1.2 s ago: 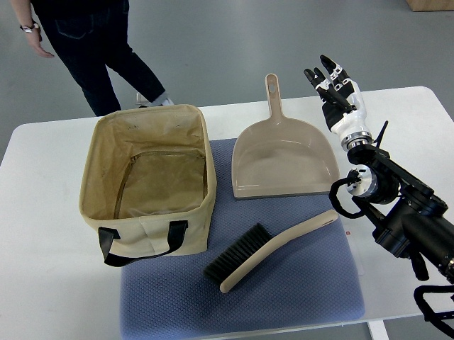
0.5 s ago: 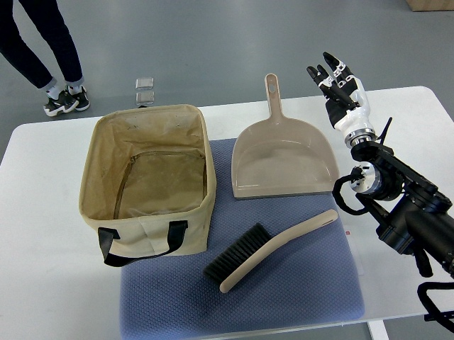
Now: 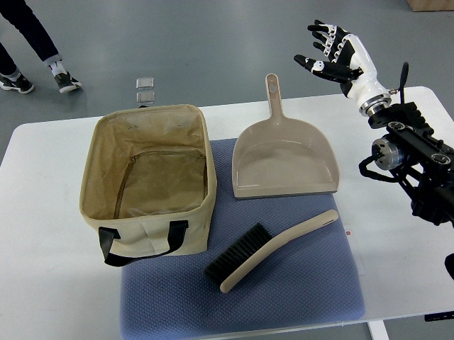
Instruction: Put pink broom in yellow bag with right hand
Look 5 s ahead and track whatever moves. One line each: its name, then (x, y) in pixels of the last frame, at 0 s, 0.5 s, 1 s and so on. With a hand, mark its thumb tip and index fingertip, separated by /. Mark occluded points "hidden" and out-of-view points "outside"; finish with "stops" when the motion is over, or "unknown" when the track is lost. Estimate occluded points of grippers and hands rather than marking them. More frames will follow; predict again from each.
pink hand broom with black bristles: (265, 250) (265, 250) (265, 250) (265, 250) (265, 250) (265, 250) (265, 250) (265, 250) (263, 250) (262, 242) (268, 212)
white and black robot hand: (296, 57)/(309, 28) (288, 47)/(287, 9) (299, 127)/(279, 101) (310, 201)/(277, 185) (314, 225)/(283, 208) (314, 239)/(285, 221) (313, 238)/(285, 221) (309, 236)/(286, 225) (305, 232)/(286, 224) (301, 215)/(286, 209) (306, 182)/(291, 176)

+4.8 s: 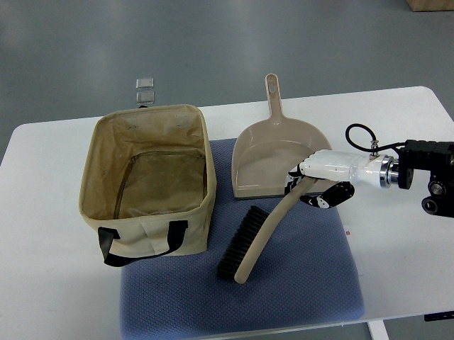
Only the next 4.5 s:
pink hand broom with black bristles: (265, 229) (274, 183) (283, 137) (291, 91) (225, 99) (174, 117) (176, 160) (170, 160) stops
white and black robot hand: (302, 198)/(287, 193) (314, 156)/(299, 149) (326, 113)/(311, 105) (338, 70)/(323, 61) (269, 74)/(255, 66) (214, 86)/(199, 79) (213, 119)/(195, 105) (230, 100)/(216, 76) (282, 67)/(288, 43) (308, 56)/(323, 39)

